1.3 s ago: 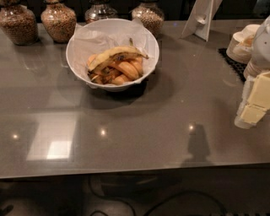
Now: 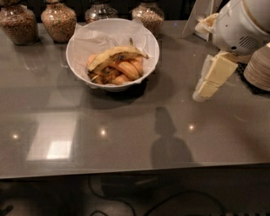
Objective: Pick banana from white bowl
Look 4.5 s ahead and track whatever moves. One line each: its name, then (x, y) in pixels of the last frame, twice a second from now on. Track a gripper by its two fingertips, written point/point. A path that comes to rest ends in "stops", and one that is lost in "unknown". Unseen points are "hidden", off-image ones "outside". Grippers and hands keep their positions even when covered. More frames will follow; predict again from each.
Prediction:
robot gripper: (198, 98)/(197, 29) (168, 79)/(170, 12) (158, 73)/(161, 6) (151, 73)/(153, 8) (139, 72)/(139, 11) (127, 68)/(125, 24) (120, 68)/(117, 31) (116, 68)/(112, 36) (114, 66)/(111, 42) (113, 64)/(112, 45)

